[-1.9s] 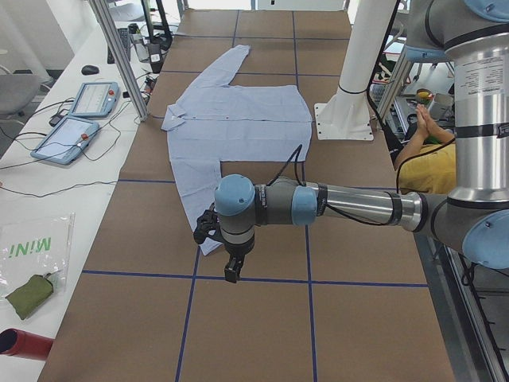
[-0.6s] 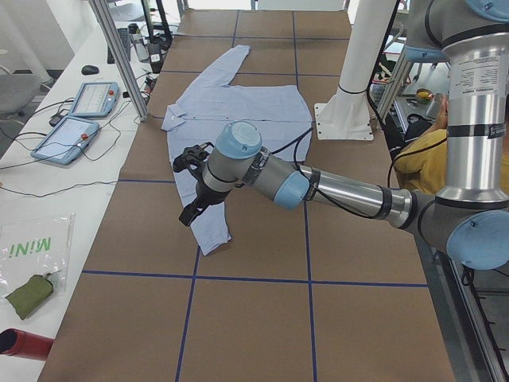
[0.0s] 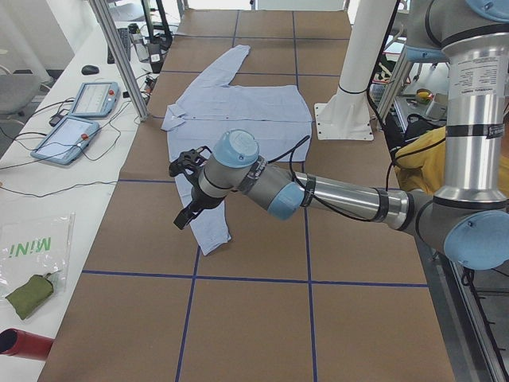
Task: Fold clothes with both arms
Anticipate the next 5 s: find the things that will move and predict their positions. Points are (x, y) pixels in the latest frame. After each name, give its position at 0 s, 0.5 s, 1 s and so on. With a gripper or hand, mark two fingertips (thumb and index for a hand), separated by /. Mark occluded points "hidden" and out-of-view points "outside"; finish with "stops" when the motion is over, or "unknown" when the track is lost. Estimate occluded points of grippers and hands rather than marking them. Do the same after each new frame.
robot's right gripper: (249, 8)/(248, 1) (245, 29)/(247, 24) (246, 40)/(250, 36) (246, 45)/(249, 42) (247, 48)/(249, 45) (247, 49)/(249, 47) (247, 47)/(247, 47) (236, 39)/(237, 39) (215, 46)/(215, 46) (207, 77)/(207, 77) (208, 96)/(208, 96)

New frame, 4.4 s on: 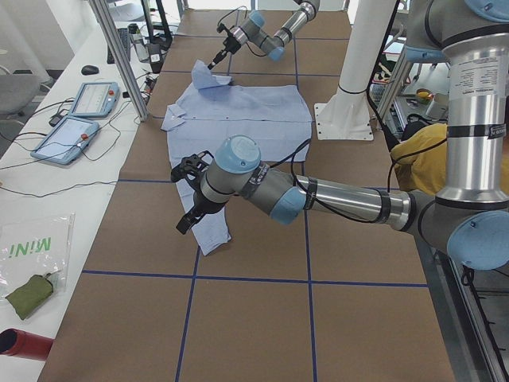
robot's left gripper: (184, 230)/(206, 211) (184, 233)/(205, 213) (183, 238)/(204, 218) (182, 242)/(204, 222) (183, 243)/(204, 223) (183, 245)/(204, 225) (184, 247)/(205, 226) (179, 240)/(200, 218) (179, 231)/(200, 212) (191, 248)/(207, 226) (206, 254)/(216, 230)
robot's right gripper: (208, 72)/(208, 72) (208, 93)/(208, 93) (208, 106)/(208, 106) (209, 114)/(209, 113) (206, 115)/(206, 114) (207, 119)/(207, 118) (207, 125)/(207, 113) (200, 113)/(202, 97) (198, 82)/(202, 70) (212, 46)/(211, 36) (225, 22)/(222, 14)

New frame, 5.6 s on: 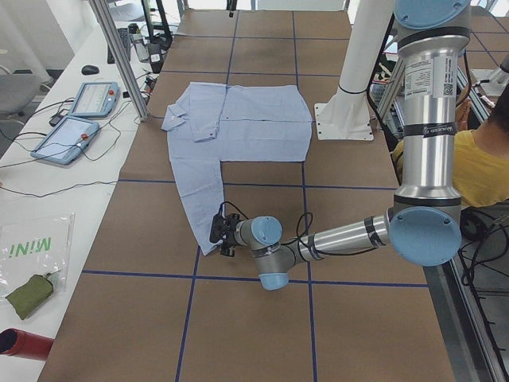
light blue shirt: (227, 138) (227, 138) (227, 137) (227, 137) (228, 136) (230, 132) (232, 129) (235, 126) stops
hand on the right: outside outside outside outside outside outside (418, 130)/(414, 124) (423, 129)/(421, 123) (429, 128)/(429, 121) outside outside
robot's left gripper: (219, 246)/(223, 225) (222, 244)/(223, 230) (222, 244)/(224, 231) (223, 240)/(223, 236) (222, 227)/(222, 227) (210, 187)/(210, 187) (201, 135)/(201, 135) (206, 98)/(207, 98) (216, 86)/(216, 86) (227, 95)/(227, 95) (232, 96)/(232, 95)

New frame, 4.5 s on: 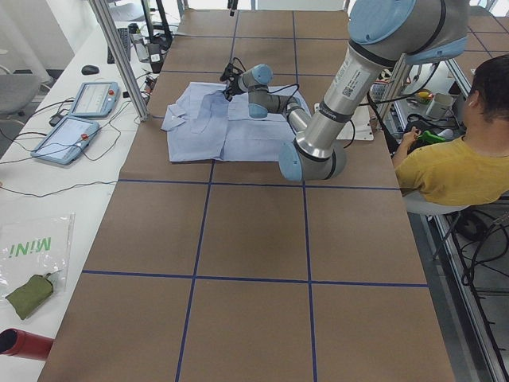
robot's left gripper: (228, 96)/(228, 96) (232, 95)/(232, 95) (237, 94)/(244, 82) (242, 99)/(251, 86) (251, 112)/(261, 98) (269, 138)/(274, 122) (289, 155)/(290, 138) (297, 161)/(297, 146) (299, 162)/(298, 151) (298, 161)/(298, 152) (298, 159)/(298, 156)
robot's right gripper: (231, 17)/(228, 10) (231, 17)/(228, 10) (231, 17)/(228, 11) (235, 26)/(233, 20) (255, 46)/(256, 40) (277, 60)/(278, 53) (282, 64)/(283, 57) stops

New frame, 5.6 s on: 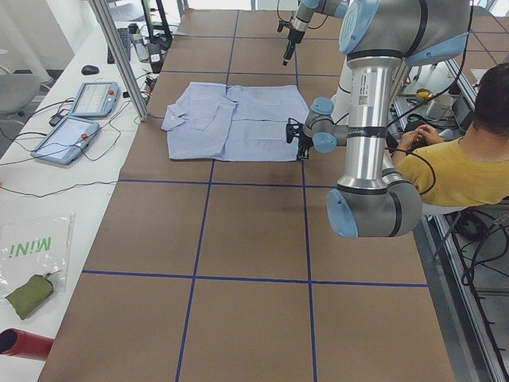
robot's right gripper: (284, 66)/(285, 59) (284, 66)/(285, 59) (285, 67)/(286, 60) (289, 71)/(291, 65) (290, 79)/(292, 75) (293, 84)/(294, 80) (295, 86)/(295, 83) (295, 88)/(296, 85) (295, 89)/(295, 87) stops

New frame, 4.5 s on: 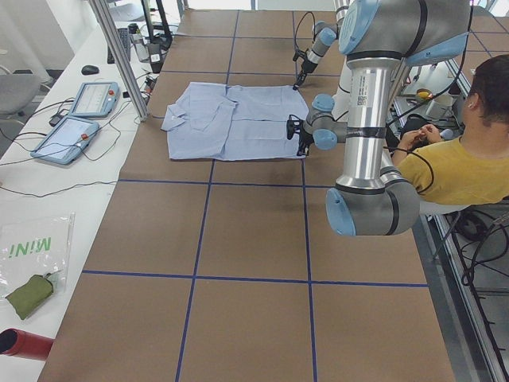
light blue shirt: (237, 123) (237, 122) (237, 121) (241, 118) (249, 116) (252, 115) (245, 119) (242, 120) (239, 121) stops
robot's left gripper: (298, 155)/(298, 155) (298, 155)/(298, 155) (299, 152)/(299, 152) (303, 129)/(303, 129) (319, 101)/(319, 100) (295, 108)/(295, 107) (245, 110)/(245, 109) (215, 122)/(215, 122) (209, 140)/(209, 139) (208, 145)/(208, 144) (210, 144)/(210, 144)
robot's right gripper: (293, 89)/(293, 87) (292, 87)/(292, 87) (291, 85)/(291, 85) (295, 71)/(295, 71) (307, 45)/(307, 45) (288, 53)/(288, 53) (251, 53)/(251, 53) (226, 60)/(227, 60) (220, 75)/(220, 75) (217, 78)/(217, 78) (213, 78)/(213, 78)

